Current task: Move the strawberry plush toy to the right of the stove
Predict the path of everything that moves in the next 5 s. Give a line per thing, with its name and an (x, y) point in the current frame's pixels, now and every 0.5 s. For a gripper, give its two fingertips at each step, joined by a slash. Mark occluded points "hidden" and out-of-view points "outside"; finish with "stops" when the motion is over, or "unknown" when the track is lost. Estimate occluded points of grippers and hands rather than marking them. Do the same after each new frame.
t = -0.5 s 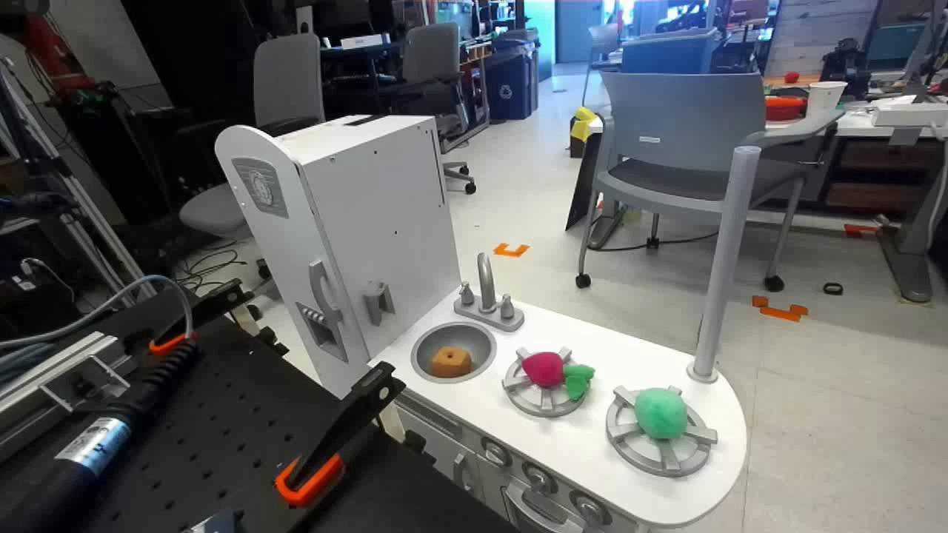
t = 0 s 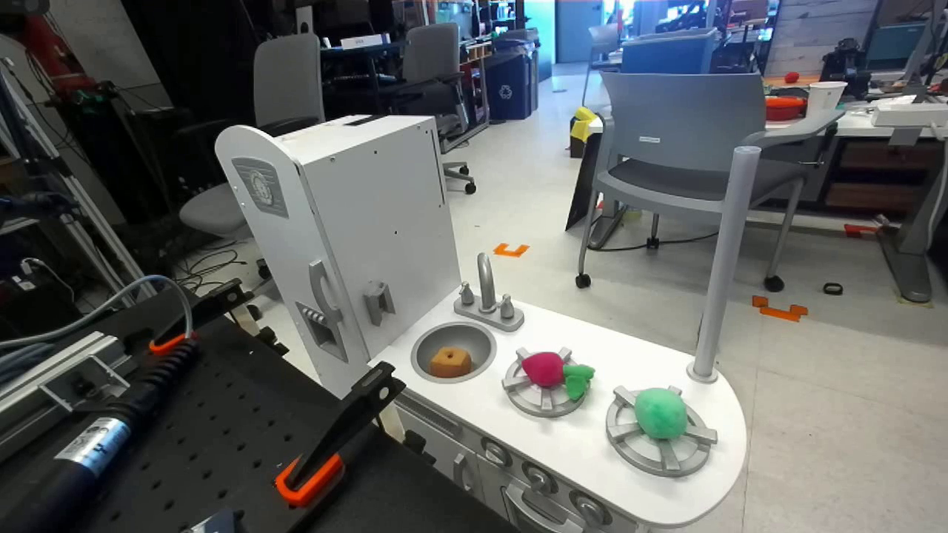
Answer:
red strawberry plush with green leaves: (555, 373) (555, 373) (555, 373) (555, 373) (555, 373) (555, 373) (556, 373) (556, 372) (559, 370) (578, 361) (597, 351)
gripper: outside outside (612, 109)/(518, 124) (597, 218)/(527, 210) (588, 288)/(528, 274) (579, 335)/(526, 316) (575, 366)/(526, 346) (564, 375)/(531, 360) (564, 367)/(555, 363) (623, 324)/(618, 321) (630, 335)/(624, 332)

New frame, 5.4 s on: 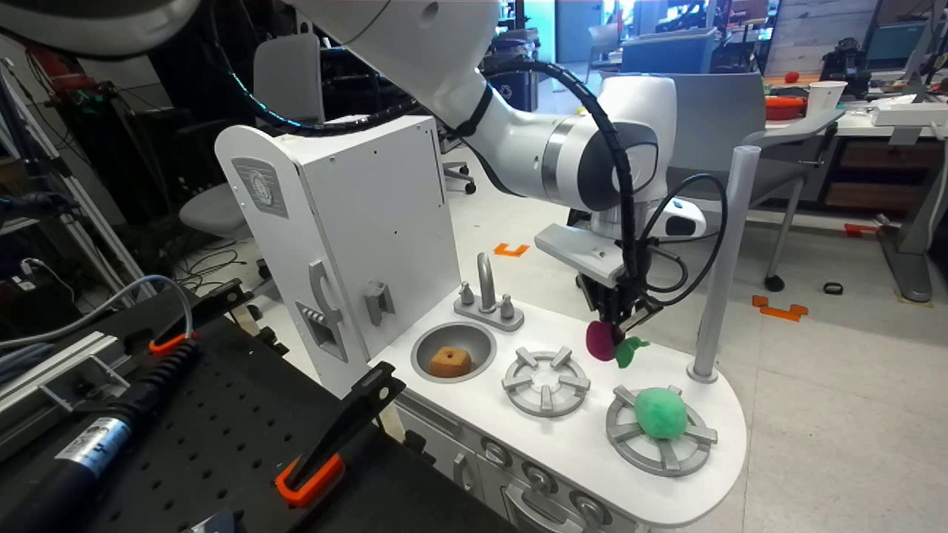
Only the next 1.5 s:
red strawberry plush with green leaves: (612, 343) (607, 362) (601, 385) (597, 415)
gripper: (615, 345)/(610, 342) (609, 364)/(604, 360) (610, 380)/(595, 369) (615, 396)/(576, 369)

